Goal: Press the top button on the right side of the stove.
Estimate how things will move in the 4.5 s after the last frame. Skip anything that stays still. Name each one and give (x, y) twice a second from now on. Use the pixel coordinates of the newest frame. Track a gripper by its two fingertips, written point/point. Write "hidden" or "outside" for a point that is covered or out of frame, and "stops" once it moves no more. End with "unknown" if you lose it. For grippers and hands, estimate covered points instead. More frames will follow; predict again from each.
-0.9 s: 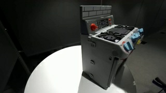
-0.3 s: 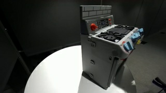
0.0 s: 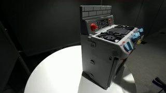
black robot gripper: outside (155, 26)/(164, 24) (136, 21)/(146, 19) (127, 21)/(137, 19) (119, 20)/(129, 19) (114, 21)/(123, 19) (111, 21)/(120, 20) (112, 21)/(120, 19) (118, 20)/(127, 19) (128, 21)/(137, 19)

